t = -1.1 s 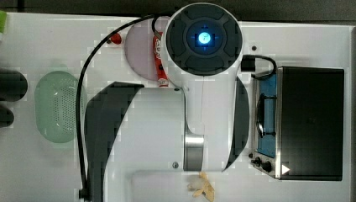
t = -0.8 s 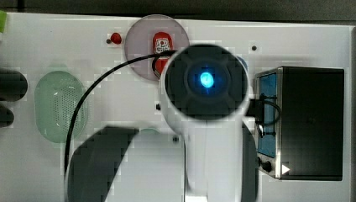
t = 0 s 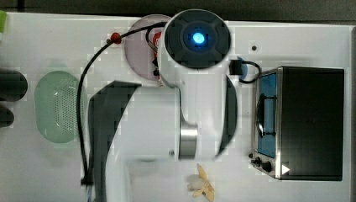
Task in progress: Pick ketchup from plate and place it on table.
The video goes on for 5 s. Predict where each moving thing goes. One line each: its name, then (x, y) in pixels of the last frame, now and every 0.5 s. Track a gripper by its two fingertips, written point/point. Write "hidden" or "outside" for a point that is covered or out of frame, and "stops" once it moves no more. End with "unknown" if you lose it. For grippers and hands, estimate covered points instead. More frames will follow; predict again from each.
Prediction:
gripper: (194, 98)/(167, 75) (184, 92)/(158, 80) (180, 73)/(153, 67) (181, 68)/(157, 64) (176, 58)/(154, 56) (175, 62)/(154, 60) (172, 61)/(157, 59) (175, 63)/(159, 61) (178, 47)/(159, 42) (205, 53)/(182, 44) (214, 100)/(195, 90)

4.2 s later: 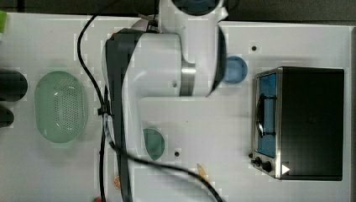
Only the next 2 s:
gripper: (186, 45)/(165, 39) (212, 68)/(191, 58) (209, 109)/(192, 99) (201, 115)/(184, 107) (197, 129)/(179, 120)

